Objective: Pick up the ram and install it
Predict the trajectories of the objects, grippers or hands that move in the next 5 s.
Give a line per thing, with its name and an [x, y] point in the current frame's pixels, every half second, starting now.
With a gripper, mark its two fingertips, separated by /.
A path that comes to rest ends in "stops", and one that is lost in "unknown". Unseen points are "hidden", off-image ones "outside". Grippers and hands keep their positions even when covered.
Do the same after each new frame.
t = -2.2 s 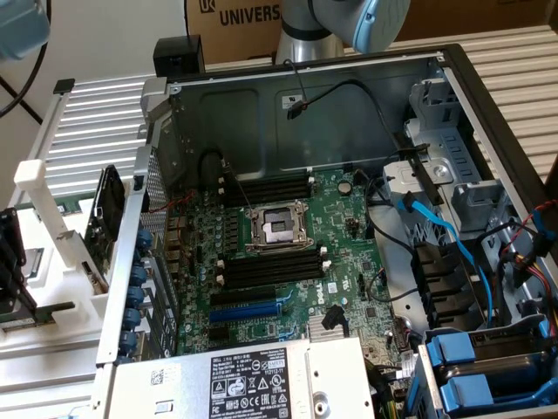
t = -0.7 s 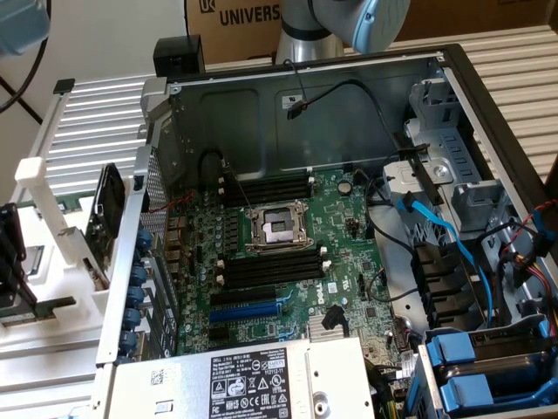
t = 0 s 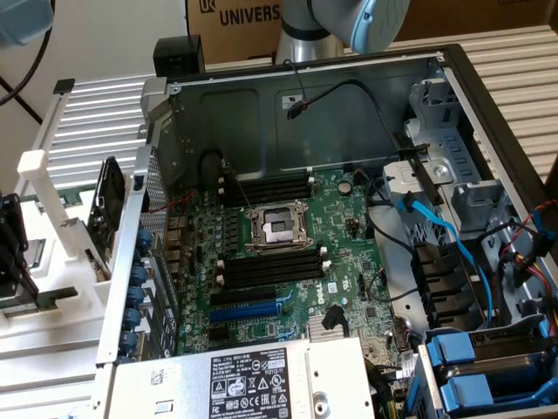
green RAM stick: [31, 302] [27, 296] [20, 286] [10, 270] [4, 253] [3, 235] [1, 218] [0, 200] [0, 190] [2, 183] [8, 175]
black robot gripper: [28, 303]/[30, 298] [22, 297]/[24, 292] [15, 287]/[17, 282] [6, 271]/[7, 265] [0, 261]/[2, 256] outside outside outside outside outside [3, 168]/[4, 163]

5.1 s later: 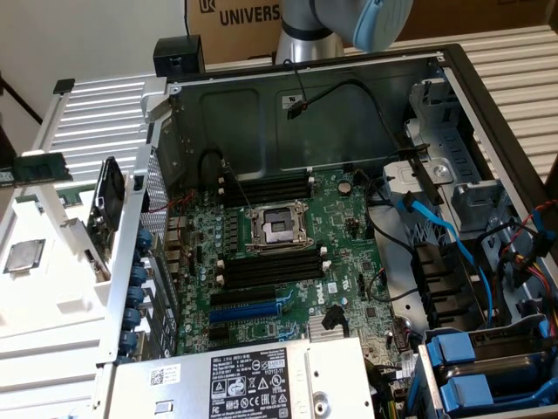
green RAM stick: [9, 174] [24, 162] [40, 150] [57, 141] [76, 137] [96, 133] [118, 129] [142, 126] [169, 122] [200, 118] [224, 115]
black robot gripper: [3, 168]/[4, 163] [19, 156]/[20, 151] [35, 144]/[37, 139] [53, 135]/[55, 130] [75, 131]/[77, 126] [97, 127]/[99, 121] [120, 123]/[122, 118] [145, 119]/[146, 114] [172, 115]/[173, 110] [205, 111]/[205, 106] [228, 108]/[229, 103]

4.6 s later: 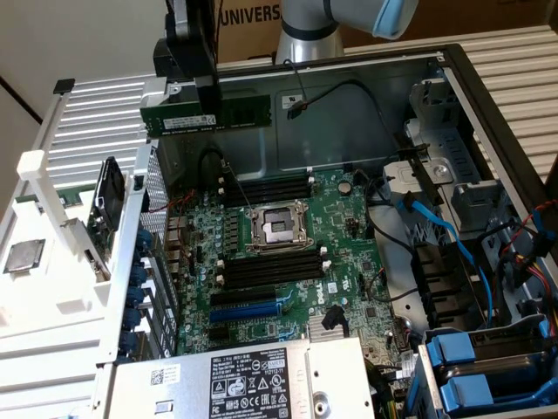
green RAM stick: [207, 117] [228, 114] [243, 113] [246, 115] [249, 116] [252, 117] stops
black robot gripper: [211, 110]/[212, 105] [233, 108]/[233, 103] [247, 107]/[247, 102] [250, 109]/[250, 103] [253, 110]/[253, 105] [257, 112]/[257, 107] stops

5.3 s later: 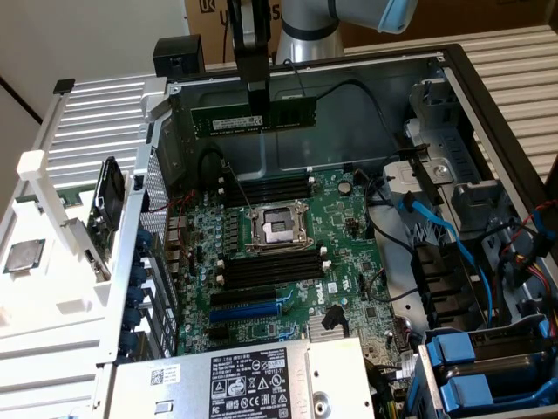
green RAM stick: [255, 118] [255, 119] [255, 125] [256, 134] [259, 142] [262, 151] [265, 160] [267, 169] [269, 176] [271, 184] [271, 188]
black robot gripper: [260, 113]/[260, 107] [260, 114]/[260, 109] [261, 120]/[261, 114] [262, 128]/[262, 123] [264, 138]/[264, 132] [267, 147]/[267, 141] [270, 156]/[270, 151] [272, 165]/[272, 160] [274, 172]/[274, 167] [276, 180]/[276, 175] [277, 184]/[277, 179]

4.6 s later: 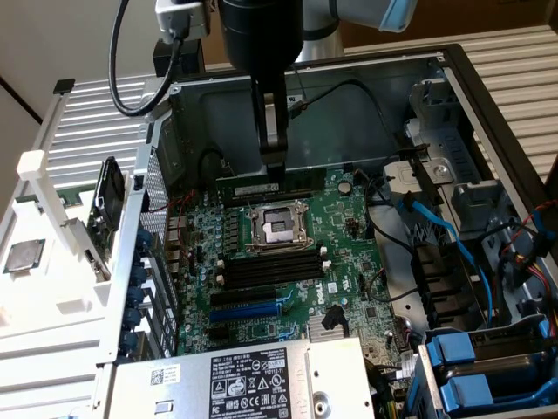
green RAM stick: [271, 185] [272, 189] [272, 192] [273, 197] [274, 203] [274, 209] [273, 216] [273, 224] [272, 232] [271, 238] [272, 242]
black robot gripper: [276, 182]/[276, 176] [277, 185]/[277, 180] [277, 189]/[277, 184] [278, 193]/[278, 188] [278, 199]/[278, 194] [278, 206]/[278, 201] [278, 213]/[278, 208] [277, 221]/[277, 216] [276, 229]/[276, 224] [276, 234]/[276, 229] [276, 239]/[276, 233]

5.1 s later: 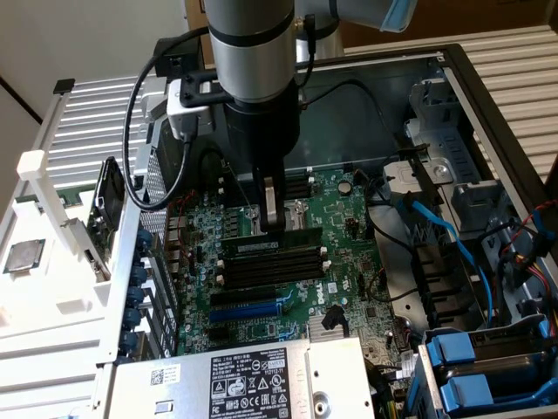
green RAM stick: [272, 243] [274, 244] [274, 245] [274, 247] [274, 249] [273, 251] [273, 253] [272, 254] stops
black robot gripper: [276, 239]/[276, 234] [278, 240]/[278, 235] [279, 242]/[279, 237] [278, 244]/[278, 239] [277, 246]/[277, 241] [277, 248]/[277, 243] [276, 250]/[276, 245] [276, 251]/[276, 246] stops

